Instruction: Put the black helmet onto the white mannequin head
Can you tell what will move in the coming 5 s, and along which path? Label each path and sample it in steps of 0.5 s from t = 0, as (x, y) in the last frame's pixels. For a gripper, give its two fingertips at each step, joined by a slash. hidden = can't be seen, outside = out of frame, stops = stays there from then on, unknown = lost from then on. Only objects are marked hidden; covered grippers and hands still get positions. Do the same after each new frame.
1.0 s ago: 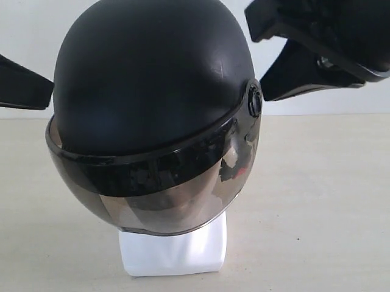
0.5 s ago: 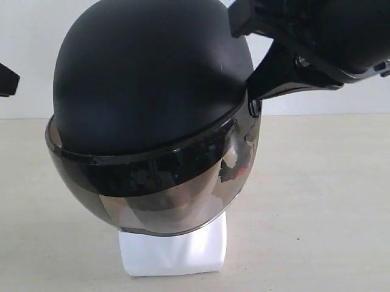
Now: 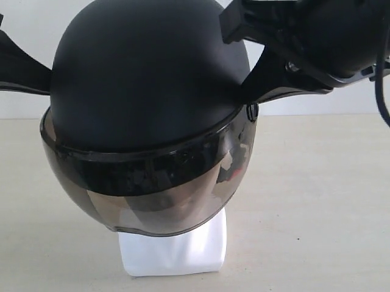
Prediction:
black helmet with visor: (150, 114) (154, 111) (163, 112) (160, 113) (157, 114) stops
left gripper: (54, 82)/(52, 88) (61, 73)/(58, 78) (65, 88)/(62, 94) (56, 77)/(54, 83) (43, 49)/(41, 55) (40, 44)/(37, 50) outside outside outside outside outside
right gripper: (239, 94)/(242, 99) (252, 96)/(255, 100) (258, 69)/(260, 74) (256, 71)/(259, 77) (268, 68)/(271, 74) (307, 66)/(310, 72) outside outside outside outside outside

